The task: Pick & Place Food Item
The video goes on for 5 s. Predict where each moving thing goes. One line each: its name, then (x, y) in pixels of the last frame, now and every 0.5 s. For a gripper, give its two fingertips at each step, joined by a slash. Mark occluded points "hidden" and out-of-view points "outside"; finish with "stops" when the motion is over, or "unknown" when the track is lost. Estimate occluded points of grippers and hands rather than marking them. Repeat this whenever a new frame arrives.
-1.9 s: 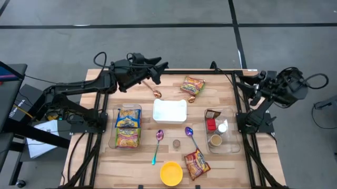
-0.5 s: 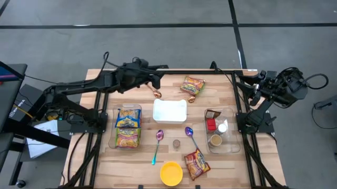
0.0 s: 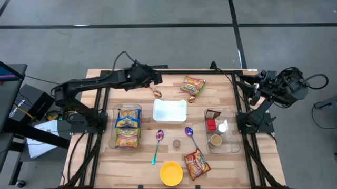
copper spoon: (151, 89) (151, 89) (151, 89) (151, 89) (151, 90) hidden hidden (169, 106) (170, 107) (172, 109) (172, 110)
robot's left gripper: (151, 80)/(159, 78) (154, 92)/(162, 89) (152, 92)/(158, 88) (152, 93)/(157, 90) (153, 94)/(155, 92) (156, 88)/(157, 88) (164, 75)/(164, 76) (171, 94)/(171, 94) (165, 109)/(165, 109) stops

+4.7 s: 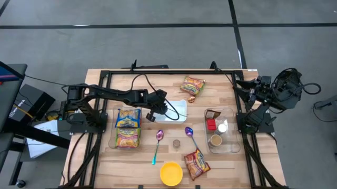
robot's left gripper: (165, 108)/(165, 108) (165, 108)/(165, 108) (166, 104)/(165, 107) (168, 103)/(166, 108) (170, 100)/(168, 106) (162, 92)/(164, 98) (157, 91)/(160, 100) (166, 123)/(168, 133) (156, 136)/(164, 141) (155, 141)/(163, 143) (157, 144)/(162, 146)
robot's right gripper: (233, 87)/(236, 81) (233, 86)/(236, 81) (233, 87)/(236, 81) (233, 86)/(236, 81) (233, 87)/(236, 81) (233, 87)/(236, 81) (233, 87)/(235, 81) (231, 94)/(232, 88) stops

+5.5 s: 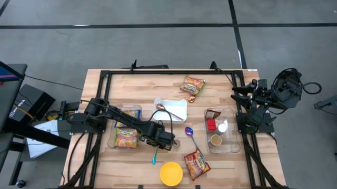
iridescent spoon with teal handle: (157, 146) (157, 146) (157, 146) (157, 146) (157, 146) (157, 146) (157, 146) (159, 146) (160, 147) (167, 133) (171, 107)
robot's left gripper: (156, 145)/(161, 147) (156, 145)/(161, 146) (161, 145)/(166, 147) (159, 143)/(164, 145) (157, 144)/(162, 146) (158, 144)/(162, 145) (156, 144)/(160, 145) (159, 145)/(160, 145) (162, 146)/(162, 146) (169, 135)/(169, 135) (172, 106)/(172, 106)

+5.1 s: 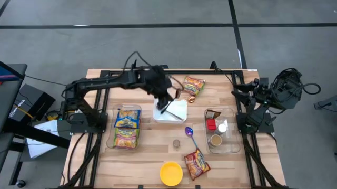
iridescent spoon with teal handle: (172, 101) (173, 106) (173, 107) (173, 108) (172, 110) stops
robot's left gripper: (173, 101)/(173, 101) (174, 106)/(174, 106) (174, 109)/(174, 109) (174, 109)/(174, 109) (173, 108)/(174, 111) (181, 96)/(182, 102) (169, 67)/(169, 75) (168, 74)/(168, 81) (168, 74)/(169, 81) (169, 67)/(169, 75) (169, 67)/(169, 75)
robot's right gripper: (231, 91)/(233, 85) (232, 88)/(234, 83) (233, 87)/(235, 82) (232, 87)/(235, 82) (232, 87)/(235, 82) (232, 88)/(235, 82) (232, 88)/(235, 82) (232, 88)/(235, 82) (234, 93)/(233, 87) (235, 113)/(230, 105) (219, 144)/(217, 136)

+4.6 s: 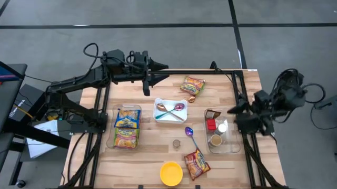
red ramen packet: (197, 164) (197, 164) (197, 164) (197, 164) (197, 164) (197, 165) (197, 164) (196, 156) (190, 135) (190, 127) (191, 124)
robot's left gripper: (169, 67)/(169, 75) (169, 68)/(169, 76) (169, 74)/(169, 82) (169, 75)/(169, 83) (169, 77)/(169, 85) (169, 78)/(169, 86) (169, 79)/(169, 87) (169, 80)/(168, 88) (167, 85)/(170, 91) (175, 96)/(180, 99) (182, 104)/(187, 106)
robot's right gripper: (234, 120)/(228, 112) (216, 148)/(214, 140) (206, 155)/(205, 148) (197, 158)/(194, 151) (197, 163)/(194, 157) (196, 165)/(194, 160) (195, 165)/(194, 163) (194, 157)/(194, 157) (189, 134)/(189, 134) (187, 121)/(187, 121) (190, 121)/(190, 121)

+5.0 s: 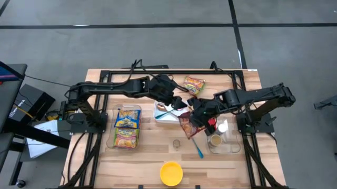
red ramen packet: (191, 124) (190, 125) (188, 126) (187, 126) (186, 125) (182, 121) (169, 114) (150, 112) (141, 115) (137, 119) (132, 119)
robot's left gripper: (182, 104)/(187, 106) (181, 109)/(185, 111) (183, 111)/(186, 113) (182, 114)/(184, 115) (183, 115)/(183, 115) (182, 116)/(182, 116) (174, 112)/(174, 112) (149, 106)/(149, 106) (139, 114)/(139, 114) (134, 114)/(134, 114) (125, 114)/(125, 114)
robot's right gripper: (190, 121)/(190, 121) (192, 126)/(192, 126) (189, 125)/(189, 125) (188, 124)/(188, 124) (188, 124)/(188, 124) (188, 125)/(186, 123) (197, 125)/(191, 118) (205, 122)/(200, 113) (208, 124)/(202, 116) stops

